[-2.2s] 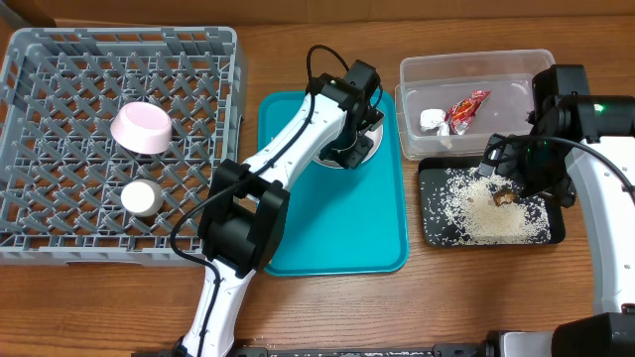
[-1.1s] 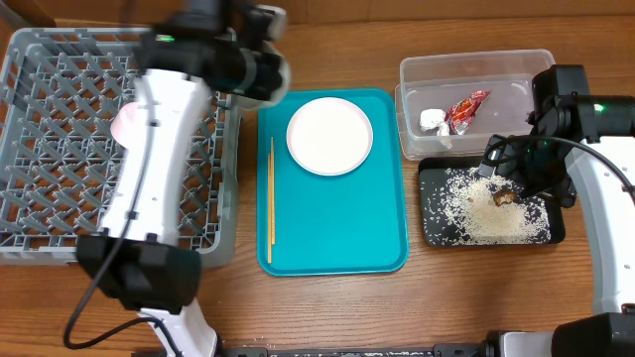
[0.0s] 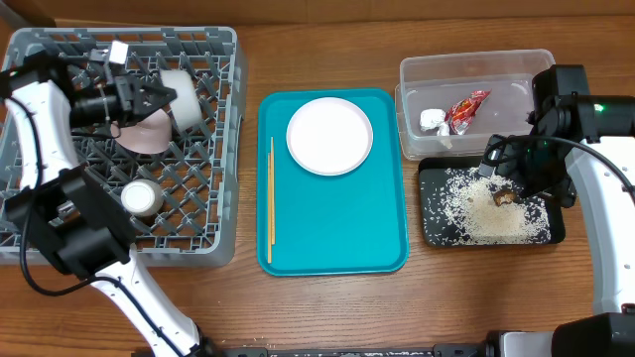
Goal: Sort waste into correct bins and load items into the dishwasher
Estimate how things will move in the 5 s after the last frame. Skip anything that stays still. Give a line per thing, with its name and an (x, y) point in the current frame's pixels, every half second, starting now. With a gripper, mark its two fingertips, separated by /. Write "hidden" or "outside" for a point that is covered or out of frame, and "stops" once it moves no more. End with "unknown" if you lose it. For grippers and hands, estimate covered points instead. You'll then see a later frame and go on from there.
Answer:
white bowl: (182, 98) (173, 112) (170, 126) stops
wooden chopstick: (269, 208) (269, 208) (269, 208) (269, 208) (269, 208) (269, 208) (269, 208) (271, 208) (279, 207) stops
wooden chopstick: (273, 190) (273, 190) (273, 190) (273, 190) (273, 190) (273, 190) (273, 190) (274, 190) (280, 190) (286, 188) (304, 183)
robot's left gripper: (176, 94)/(176, 94) (159, 126)/(171, 111) (151, 108)/(176, 92) (252, 112)/(299, 119) (266, 172)/(316, 164) (262, 201)/(309, 190) (266, 201)/(313, 191) (269, 213)/(313, 206) (278, 211)/(306, 208) (288, 215)/(293, 215) (285, 214)/(285, 214)

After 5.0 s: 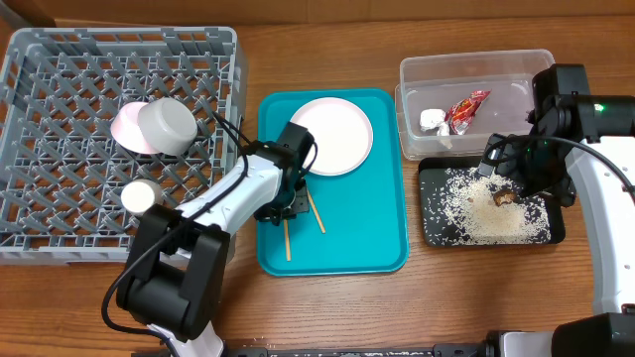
wooden chopstick: (284, 206) (271, 208) (273, 207) (276, 198) (269, 180) (245, 161) (198, 143) hidden hidden hidden hidden
robot's left gripper: (285, 214)/(285, 214) (272, 213)/(294, 210) (266, 223)/(292, 219) (284, 218)/(284, 218) (280, 216)/(281, 216) (237, 165)/(237, 165) (202, 162)/(204, 161) (218, 162)/(252, 157) (277, 186)/(314, 178) (290, 208)/(320, 202) (300, 212)/(301, 212)

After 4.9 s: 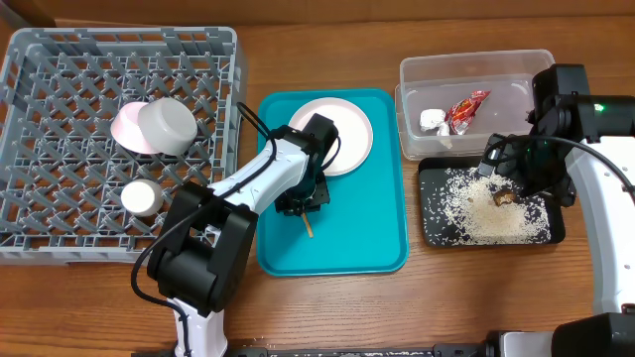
pale pink plate: (329, 136) (329, 136) (329, 136) (329, 136) (329, 136) (329, 136) (321, 143) (307, 154) (306, 146) (263, 126) (231, 128)
wooden chopstick: (295, 185) (286, 179) (251, 144) (195, 130) hidden hidden hidden hidden hidden hidden hidden
robot's left gripper: (299, 212)/(305, 211) (291, 210)/(292, 210) (245, 169)/(245, 169) (206, 164)/(206, 164) (204, 159)/(225, 156) (281, 114)/(309, 121) (336, 148)/(365, 163) (341, 178)/(343, 179) (342, 167)/(342, 167) (307, 114)/(307, 114) (273, 115)/(273, 115)

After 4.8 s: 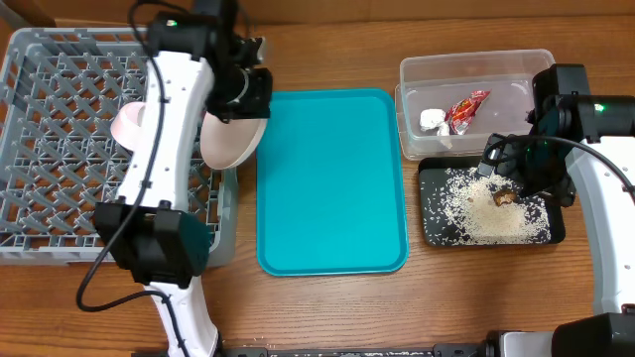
pale pink plate: (234, 129) (227, 128) (222, 127) stops
robot's left gripper: (270, 115)/(270, 115) (253, 107)/(253, 107) (219, 123)/(223, 120) (188, 136)/(210, 118) (144, 173)/(194, 151) (136, 207)/(191, 188) (153, 237)/(210, 228) (157, 236)/(213, 226) stops
robot's right gripper: (485, 174)/(540, 194) (485, 175)/(540, 194) (485, 176)/(540, 195) (475, 163)/(527, 183) (421, 115)/(468, 116) (434, 148)/(483, 152) (480, 182)/(536, 195) (481, 181)/(537, 196) (492, 172)/(547, 187) (502, 179)/(554, 184) (479, 194)/(526, 197)

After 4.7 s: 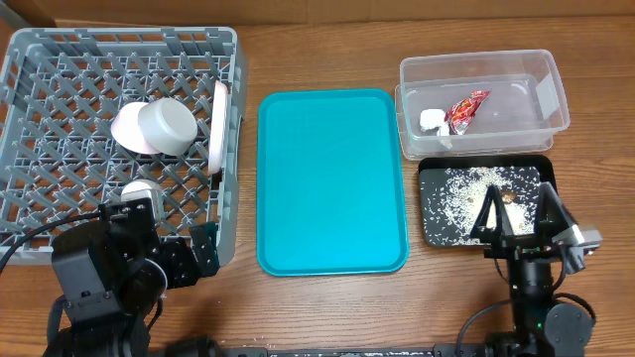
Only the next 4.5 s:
robot's left gripper: (158, 237)/(214, 226) (158, 237)/(214, 226) (158, 237)/(214, 226) (159, 237)/(214, 227) (184, 206)/(241, 215) (191, 199)/(244, 207) (195, 207)/(245, 212) stops
robot's right gripper: (494, 186)/(544, 185) (475, 198)/(522, 202) stops

